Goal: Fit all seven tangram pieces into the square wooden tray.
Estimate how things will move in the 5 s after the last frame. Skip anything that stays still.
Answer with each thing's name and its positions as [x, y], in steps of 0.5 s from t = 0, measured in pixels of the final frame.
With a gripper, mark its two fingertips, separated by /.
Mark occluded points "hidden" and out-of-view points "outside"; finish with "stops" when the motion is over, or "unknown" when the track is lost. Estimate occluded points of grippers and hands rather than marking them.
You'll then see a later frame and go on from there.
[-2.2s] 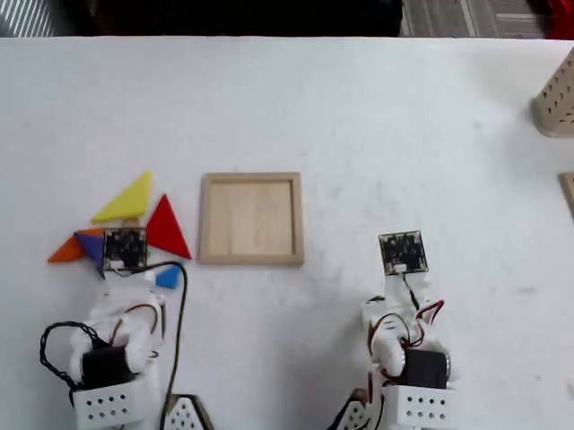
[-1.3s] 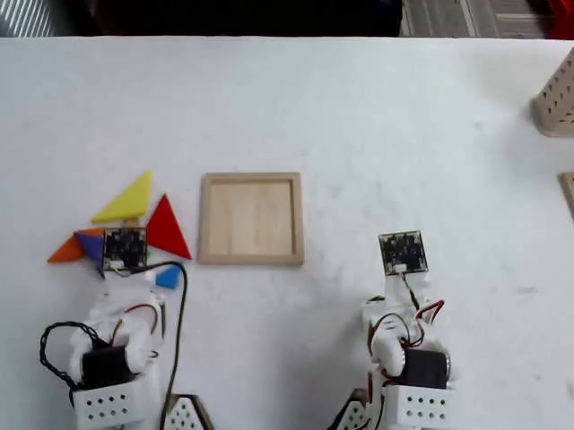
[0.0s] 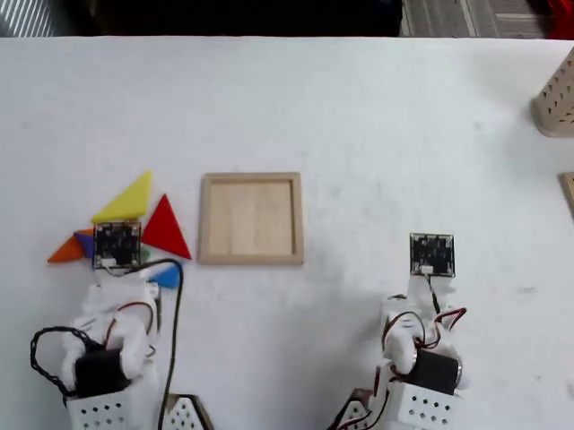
yellow triangle: [127, 201] [127, 201] [127, 201] [126, 199] [120, 190] [111, 182] hidden hidden hidden hidden hidden
left gripper: [131, 294]/[143, 294] [121, 265]/[143, 272] [112, 236]/[143, 250] [104, 211]/[142, 230] [102, 197]/[134, 216] [99, 186]/[123, 201] [88, 188]/[102, 195] [84, 188]/[97, 191] [154, 190]/[167, 196] [229, 202]/[240, 211] [250, 217]/[261, 230]

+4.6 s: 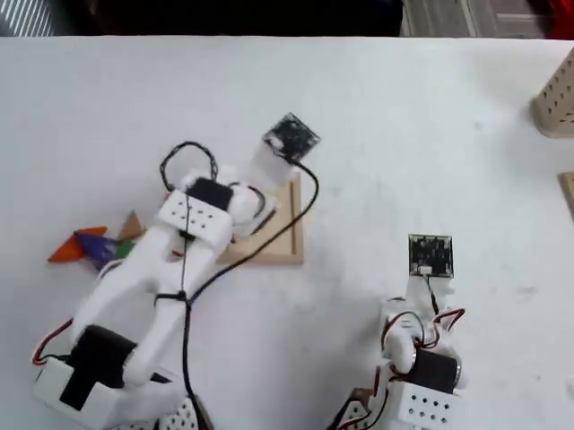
left gripper: [241, 204]/[252, 214] [252, 220]/[263, 234] [250, 229]/[262, 242] [238, 235]/[254, 243] [230, 238]/[247, 242] [231, 243]/[248, 247] [233, 247]/[249, 252] [231, 245]/[248, 251] [124, 246]/[142, 247] [68, 259]/[84, 253] [68, 256]/[84, 249]
right gripper: [393, 302]/[404, 302] [393, 302]/[404, 302] [393, 302]/[404, 302] [393, 302]/[404, 302] [393, 302]/[404, 302] [393, 302]/[404, 302] [393, 301]/[405, 301] [394, 300]/[405, 300] [380, 281]/[392, 279] [332, 263]/[346, 260] [297, 261]/[310, 256]

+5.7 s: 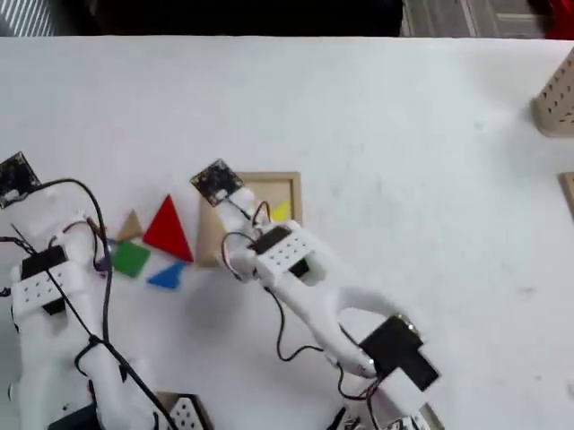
yellow triangle: [265, 233] [265, 215] [265, 211] [261, 206] [255, 198] [252, 197] [249, 191] stops
left gripper: [68, 251]/[84, 244] [72, 249]/[88, 242] [72, 249]/[88, 242] [72, 249]/[88, 242] [74, 249]/[90, 242] [74, 249]/[91, 242] [74, 249]/[91, 242] [92, 248]/[109, 243] [121, 246]/[139, 245] [143, 251]/[182, 254] [143, 251]/[187, 249]
right gripper: [248, 258]/[258, 251] [248, 229]/[258, 222] [274, 222]/[285, 217] [272, 228]/[283, 222] [260, 220]/[272, 214] [265, 216]/[277, 210] [255, 215]/[266, 208] [273, 220]/[285, 215] [311, 231]/[323, 227] [332, 256]/[343, 253] [332, 256]/[343, 253]

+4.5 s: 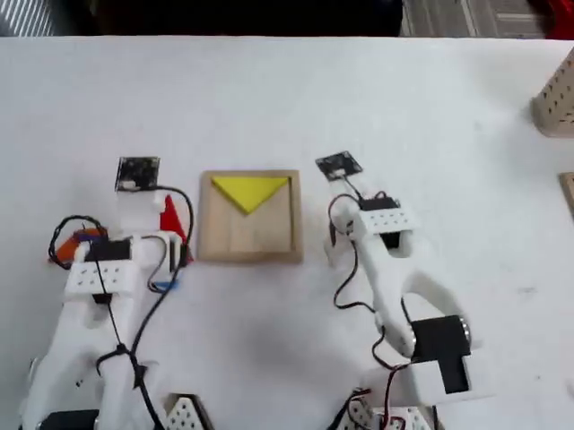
red triangle: [168, 232] [168, 232] [166, 230] [167, 228] [166, 221] [160, 193] [160, 188] [161, 184] [160, 181] [158, 178] [156, 176]
left gripper: [143, 251]/[182, 254] [143, 251]/[187, 249] [142, 244]/[189, 235] [139, 237]/[185, 225] [139, 229]/[182, 218] [147, 217]/[176, 213] [149, 196]/[176, 199] [151, 168]/[178, 179] [148, 168]/[175, 181] [146, 168]/[173, 182] [143, 168]/[170, 184]

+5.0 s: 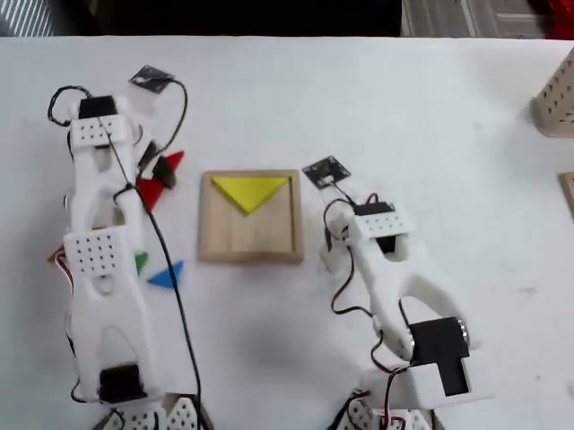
red triangle: [156, 176] [154, 173] [153, 173] [153, 172] [153, 172] [153, 172] [145, 174] [118, 187] [114, 187] stops
brown triangle: [123, 221] [123, 221] [123, 221] [123, 221] [123, 221] [123, 221] [122, 223] [117, 229] stops
left gripper: [143, 168]/[170, 184] [144, 166]/[168, 180] [142, 167]/[168, 184] [143, 169]/[169, 187] [147, 163]/[174, 177] [152, 163]/[173, 176] [147, 162]/[167, 173] [126, 163]/[148, 174] [102, 170]/[123, 183] [97, 173]/[118, 187] [101, 181]/[122, 196]

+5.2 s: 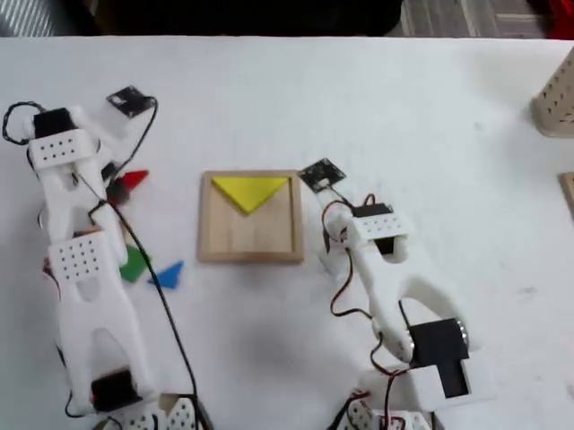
red triangle: [112, 185] [106, 177] [103, 174] [102, 174] [104, 181] [107, 195] [111, 219] [113, 237] [115, 245] stops
green square: [132, 263] [132, 263] [132, 263] [132, 263] [133, 264] [135, 265] [137, 268] [139, 270] stops
brown triangle: [117, 234] [117, 234] [117, 234] [117, 234] [118, 235] [119, 236] [126, 244] [136, 248] [142, 250] stops
purple triangle: hidden [96, 254] hidden hidden [96, 254] hidden [98, 261] [100, 265] [101, 268] [96, 279] [89, 294]
orange parallelogram: [73, 245] [73, 245] [73, 245] [73, 245] [72, 245] [72, 245] hidden hidden [64, 263] [60, 272] [54, 280]
left gripper: [103, 185]/[124, 200] [100, 177]/[120, 191] [84, 159]/[106, 161] [76, 156]/[100, 151] [79, 174]/[103, 171] [78, 183]/[100, 178] [83, 198]/[105, 193] [88, 215]/[111, 211] [92, 230]/[117, 227] [82, 249]/[107, 249] [65, 269]/[88, 271]

